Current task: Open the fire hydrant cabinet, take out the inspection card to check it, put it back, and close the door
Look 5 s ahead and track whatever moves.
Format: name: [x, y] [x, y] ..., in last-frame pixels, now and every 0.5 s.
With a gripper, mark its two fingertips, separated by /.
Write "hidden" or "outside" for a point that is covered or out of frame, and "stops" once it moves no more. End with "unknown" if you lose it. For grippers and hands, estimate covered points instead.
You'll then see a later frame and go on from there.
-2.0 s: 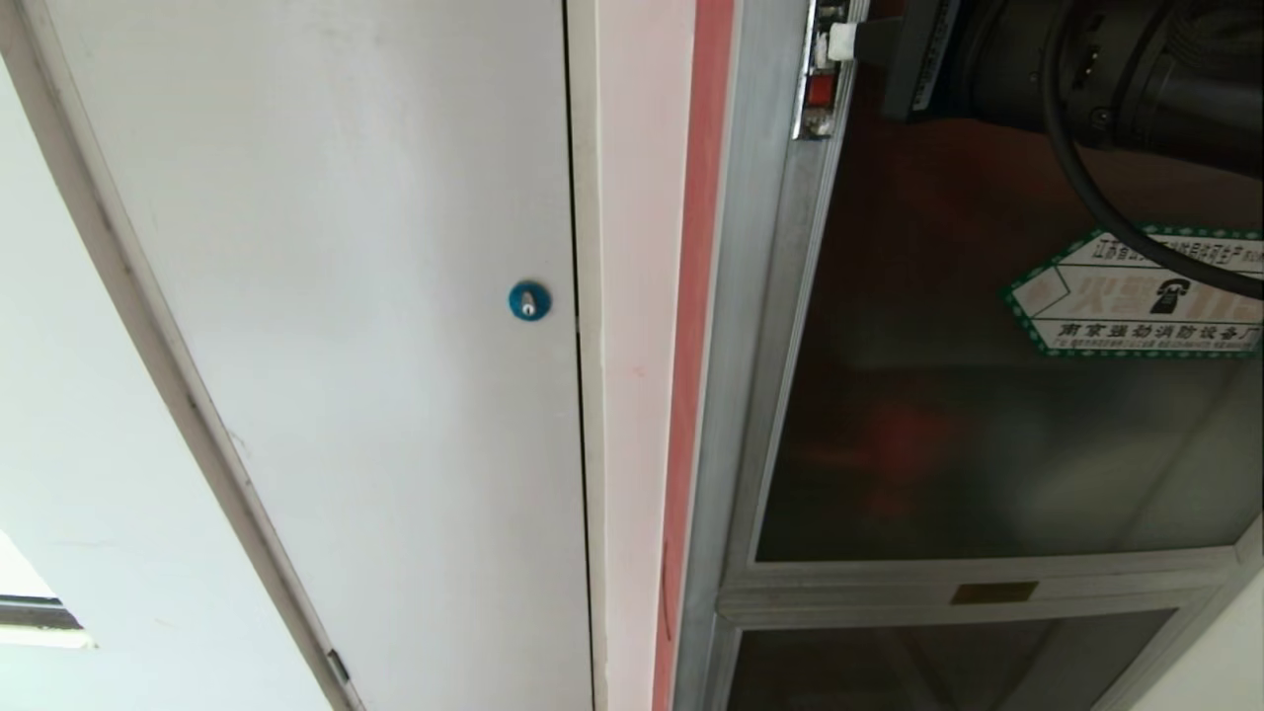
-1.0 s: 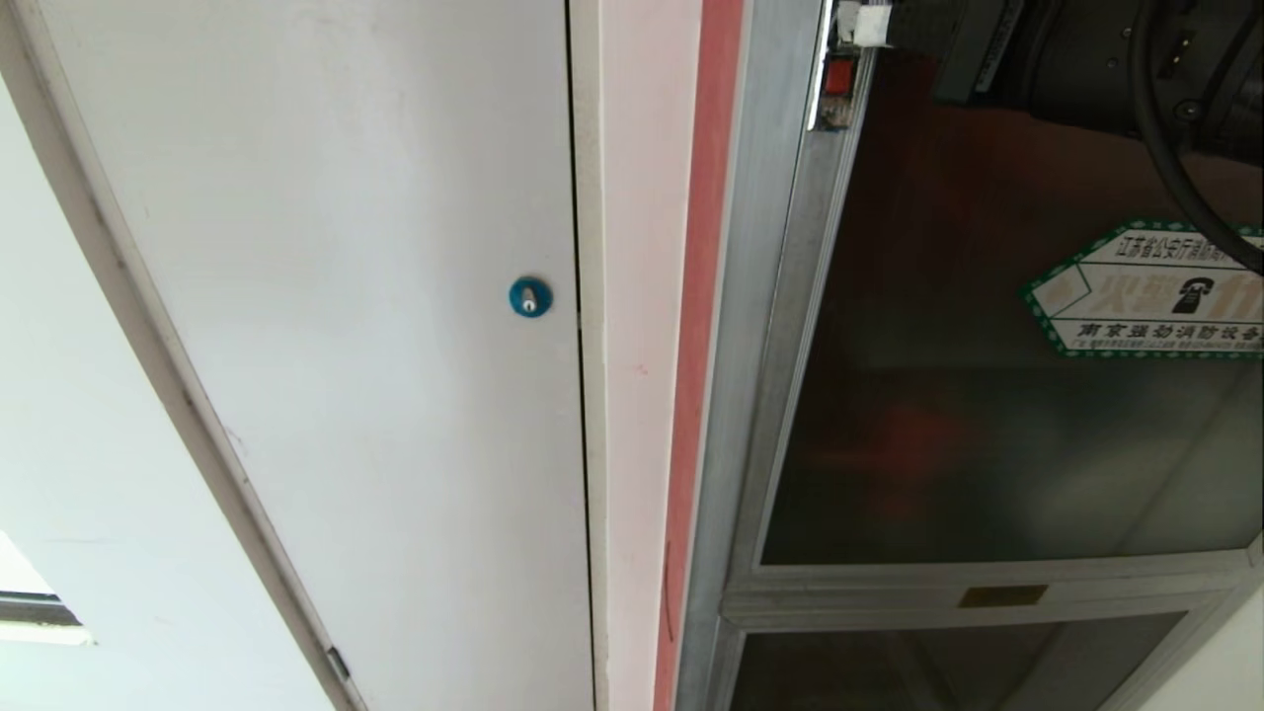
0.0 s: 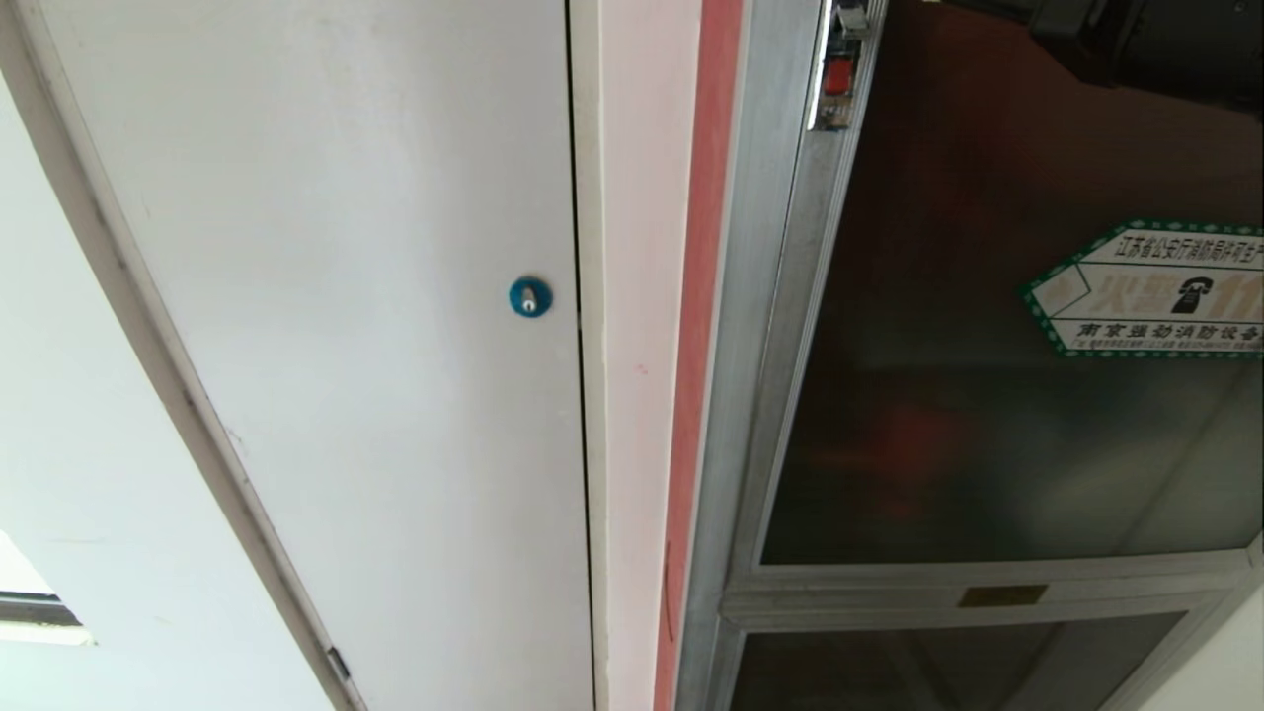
robot's right gripper: outside outside outside outside outside [836, 11]/[838, 13] [834, 38]/[836, 39] [830, 55]/[832, 56] [829, 68]/[830, 69] [829, 80]/[830, 81] [825, 85]/[827, 86]

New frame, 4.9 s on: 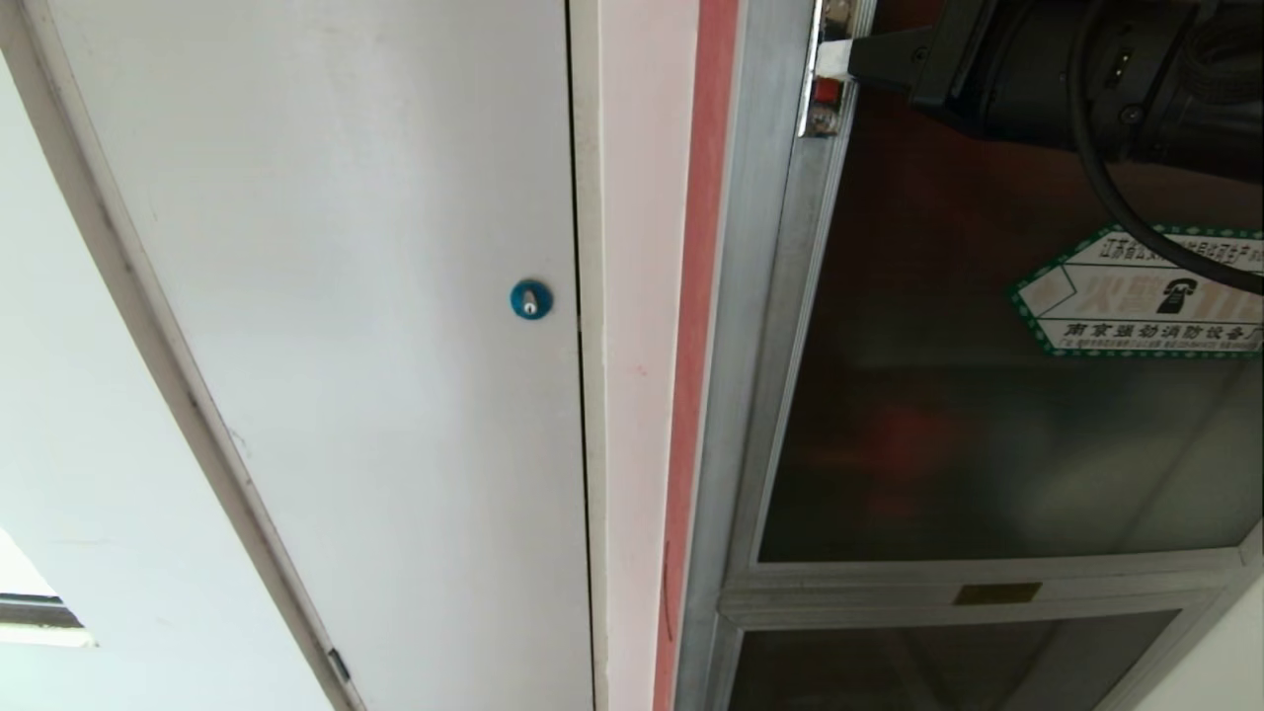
robot's right gripper: [825, 86]/[826, 87] [838, 60]/[840, 61] outside outside outside outside outside outside outside outside outside

